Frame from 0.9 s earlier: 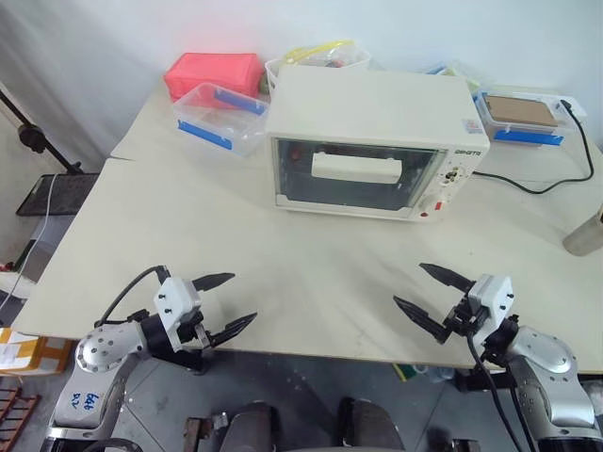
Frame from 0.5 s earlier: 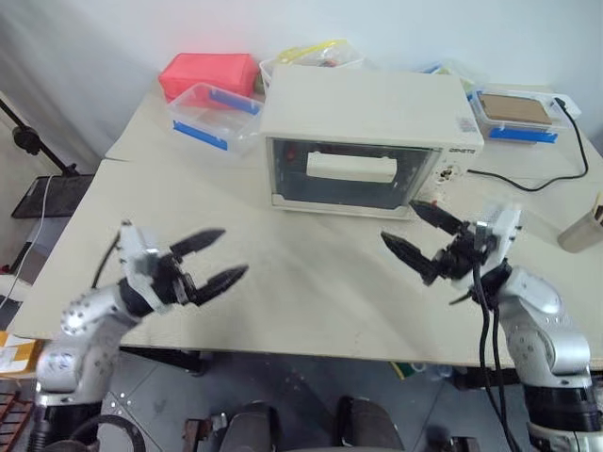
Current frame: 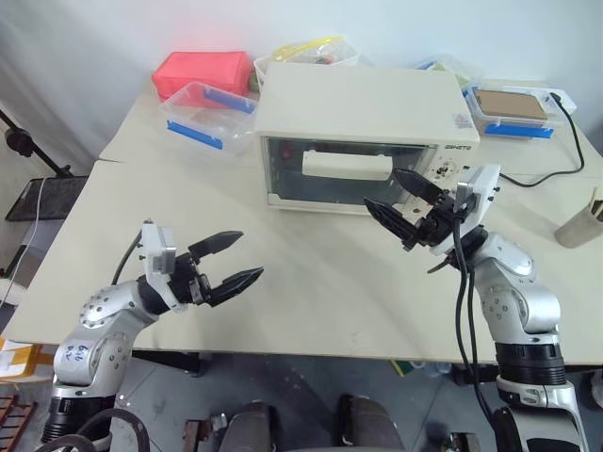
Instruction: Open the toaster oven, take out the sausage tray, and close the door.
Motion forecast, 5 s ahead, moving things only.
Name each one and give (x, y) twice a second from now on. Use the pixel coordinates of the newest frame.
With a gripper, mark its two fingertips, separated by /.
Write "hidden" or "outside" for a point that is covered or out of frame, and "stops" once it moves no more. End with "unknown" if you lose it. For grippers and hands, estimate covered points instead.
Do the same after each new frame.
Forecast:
glass toaster oven door: (344, 174) (339, 217) (344, 221) (342, 236) (333, 246) (326, 244) stops
metal baking tray: (334, 155) (330, 155) (334, 155) (337, 155) (334, 155) (325, 154) (323, 154) (326, 176) (329, 198) (331, 215) (325, 215)
red sausage: (286, 148) (282, 147) (286, 146) (290, 146) (286, 146) (277, 145) (275, 145) (275, 168) (275, 191) (274, 208) (265, 211)
red sausage: hidden (319, 150) (325, 149) (328, 149) (324, 149) (315, 148) (313, 148) (314, 171) (316, 195) (316, 212) (305, 215)
left gripper: (243, 234)/(264, 269) (235, 204)/(249, 221) (274, 192)/(276, 201) (292, 209)/(293, 214) (287, 239)/(294, 251) (250, 214)/(272, 242) (250, 207)/(273, 234) (256, 185)/(276, 209) (261, 163)/(280, 184) (257, 169)/(272, 185) (255, 195)/(263, 207)
right gripper: (393, 169)/(364, 198) (377, 241)/(353, 282) (382, 244)/(357, 285) (404, 258)/(378, 296) (411, 209)/(376, 248) (341, 149)/(339, 162) (334, 157)/(334, 163) (336, 186)/(336, 192) (337, 215)/(339, 222) (339, 233)/(342, 240) (334, 233)/(337, 240)

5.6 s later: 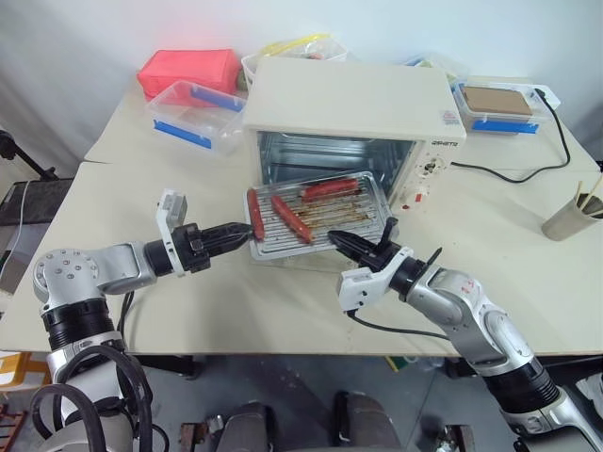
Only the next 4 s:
glass toaster oven door: (324, 242) (324, 242) (322, 242) (321, 242) (321, 242) (324, 230) (334, 201) (348, 176) (351, 171)
metal baking tray: (318, 215) (316, 217) (305, 222) (294, 224) (243, 245) (188, 257) (159, 251) (194, 253) (281, 269)
red sausage: (255, 214) (259, 215) (268, 216) (260, 214) (210, 238) (158, 258) (129, 262) (164, 257) (251, 256)
red sausage: (291, 218) (287, 220) (295, 215) (290, 214) (244, 231) (188, 242) (155, 240) (193, 239) (283, 253)
red sausage: (331, 188) (327, 189) (316, 195) (313, 201) (263, 218) (203, 224) (167, 218) (206, 222) (301, 248)
left gripper: (253, 227)/(253, 233) (261, 230)/(260, 234) (276, 226)/(273, 233) (263, 225)/(260, 231) (212, 251)/(210, 258) (165, 270)/(165, 277) (143, 269)/(145, 276) (175, 267)/(175, 274) (249, 272)/(246, 278)
right gripper: (328, 233)/(331, 239) (324, 233)/(327, 239) (318, 238)/(320, 245) (324, 245)/(323, 257) (379, 256)/(377, 267) (407, 252)/(407, 257) (398, 212)/(400, 219) (411, 242)/(406, 258) (432, 278)/(420, 321)

